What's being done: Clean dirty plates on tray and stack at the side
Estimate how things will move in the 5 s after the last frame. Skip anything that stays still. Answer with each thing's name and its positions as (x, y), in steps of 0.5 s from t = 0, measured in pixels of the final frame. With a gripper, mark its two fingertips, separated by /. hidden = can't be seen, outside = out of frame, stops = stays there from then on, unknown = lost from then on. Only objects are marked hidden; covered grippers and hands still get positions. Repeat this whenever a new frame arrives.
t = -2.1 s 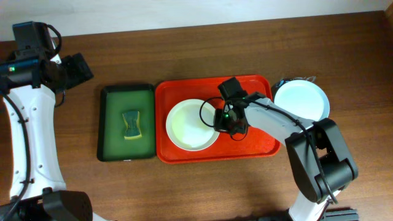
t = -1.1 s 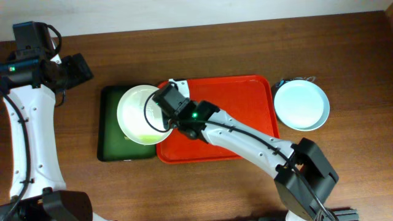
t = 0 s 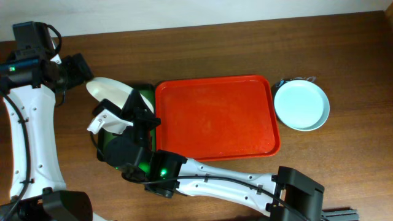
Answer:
white plate: (120, 98) (124, 100) (140, 104) (234, 106) (308, 106) (303, 105) stops
robot's right gripper: (135, 91)/(135, 91) (137, 91)/(137, 91) (167, 93)/(167, 93) (308, 99)/(308, 99) (333, 119)/(333, 119) (321, 113)/(335, 124) (289, 108)/(315, 120) (289, 108)/(315, 120) (302, 94)/(332, 106) (324, 136)/(369, 138) (297, 138)/(336, 133)

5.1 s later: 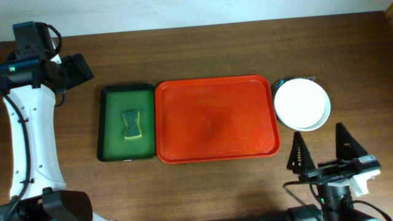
robot's left gripper: (53, 87)/(85, 71) (53, 87)/(85, 71) (53, 87)/(84, 71) (53, 87)/(84, 71) (40, 84)/(75, 66) outside/(44, 134) (20, 213)/(66, 193) (46, 146)/(90, 145) (90, 148)/(121, 141) stops
robot's right gripper: (298, 130)/(338, 122) (281, 122)/(315, 116) (268, 131)/(299, 127) stops

